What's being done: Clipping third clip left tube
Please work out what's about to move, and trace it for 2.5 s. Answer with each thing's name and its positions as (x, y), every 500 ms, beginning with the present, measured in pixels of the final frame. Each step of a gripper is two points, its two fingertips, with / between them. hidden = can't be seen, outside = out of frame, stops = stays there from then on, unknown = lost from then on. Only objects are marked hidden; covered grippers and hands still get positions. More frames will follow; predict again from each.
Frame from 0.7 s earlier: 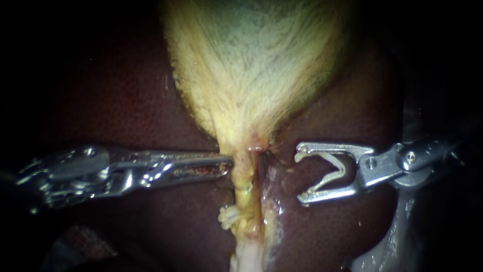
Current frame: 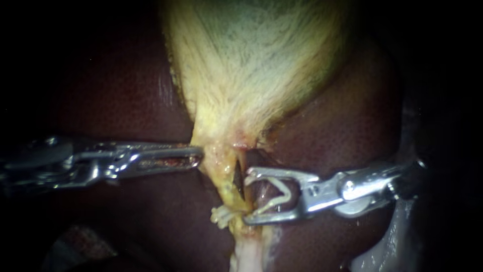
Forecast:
white surgical clip: (269, 195) (254, 194) (239, 212) (231, 212) (225, 205) (221, 200)
left gripper: (203, 151)/(200, 162) (204, 154)/(202, 165) (209, 156)/(206, 167) (212, 157)/(209, 168) (215, 157)/(212, 169) (217, 157)/(214, 169)
right gripper: (248, 172)/(244, 220) (235, 172)/(232, 218) (220, 193)/(219, 237) (210, 194)/(211, 235) (203, 189)/(204, 226) (198, 185)/(200, 220)

